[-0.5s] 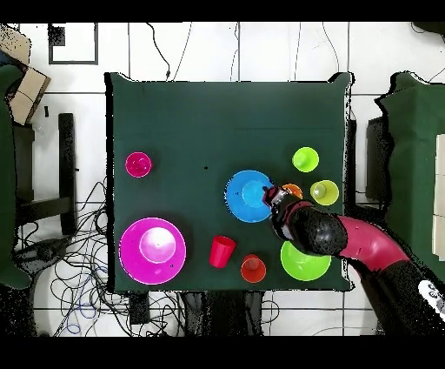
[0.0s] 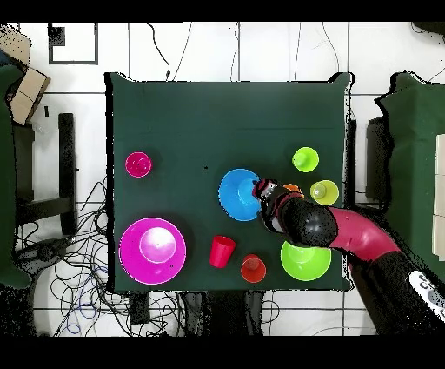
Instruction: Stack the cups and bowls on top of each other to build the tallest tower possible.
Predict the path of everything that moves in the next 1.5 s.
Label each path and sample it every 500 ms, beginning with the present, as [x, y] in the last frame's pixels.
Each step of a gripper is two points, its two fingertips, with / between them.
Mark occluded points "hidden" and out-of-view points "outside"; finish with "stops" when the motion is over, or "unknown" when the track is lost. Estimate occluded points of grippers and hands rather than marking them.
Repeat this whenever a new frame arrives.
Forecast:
blue bowl: [241, 195] [220, 195] [224, 207] [222, 204]
gripper: [257, 181]/[267, 190] [254, 183]/[265, 191] [272, 191]/[281, 199] [269, 190]/[279, 199]

